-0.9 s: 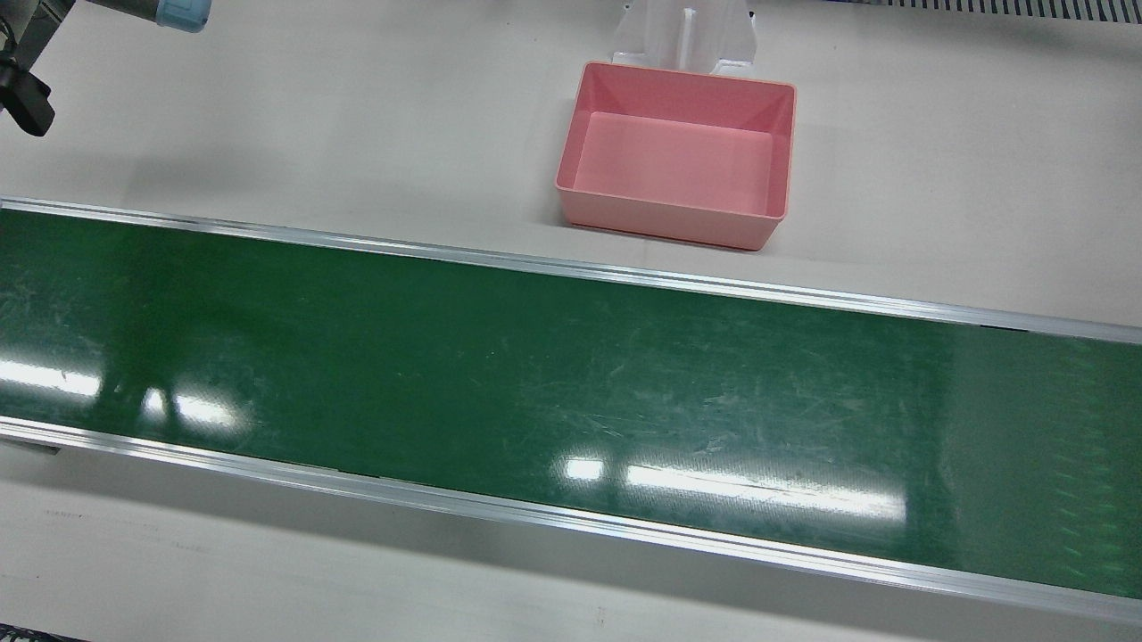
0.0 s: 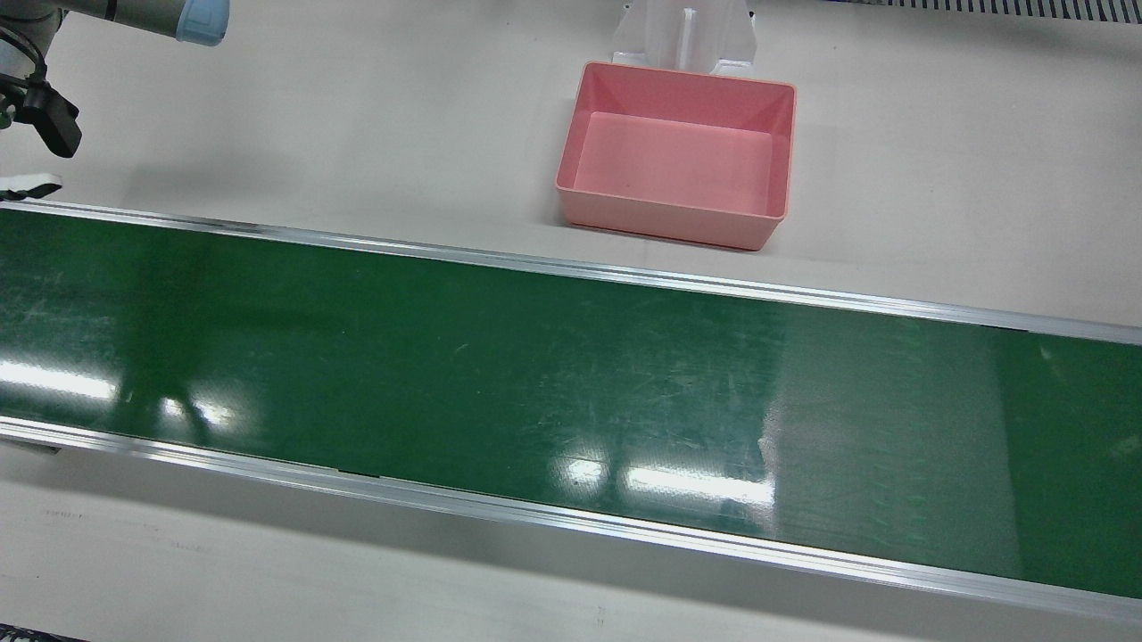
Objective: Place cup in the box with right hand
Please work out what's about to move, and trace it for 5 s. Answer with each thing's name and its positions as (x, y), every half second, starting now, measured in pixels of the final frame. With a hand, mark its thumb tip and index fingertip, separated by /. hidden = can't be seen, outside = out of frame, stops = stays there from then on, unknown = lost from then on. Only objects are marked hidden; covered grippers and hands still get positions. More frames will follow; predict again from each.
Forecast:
blue plastic cup: hidden hidden hidden (962, 417) (851, 401) (744, 386) (651, 373) (534, 357) (401, 340) (319, 325) (258, 310)
robot hand: (59, 184)/(0, 285) (58, 246)/(0, 339) (70, 250)/(10, 345) (83, 255)/(19, 351) (108, 270)/(42, 374) (139, 277)/(73, 387) (174, 275)/(113, 387) (205, 273)/(149, 386) (234, 272)/(183, 384) (249, 267)/(204, 378) (258, 261)/(220, 369)

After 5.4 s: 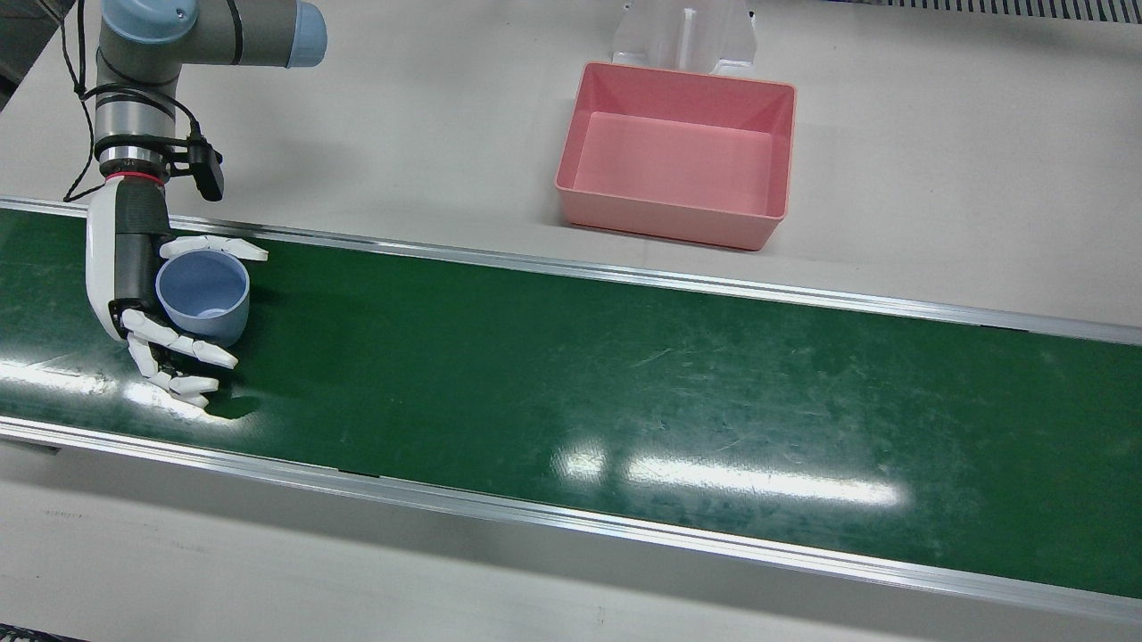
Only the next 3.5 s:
blue plastic cup: (203, 296) (309, 209) (414, 122) (514, 59) (582, 124) (609, 162) stops
robot hand: (266, 255)/(234, 362) (356, 170)/(347, 265) (447, 84)/(461, 169) (534, 12)/(567, 89) (606, 11)/(635, 100) (637, 16)/(663, 102) (559, 26)/(566, 118) (476, 30)/(460, 139)

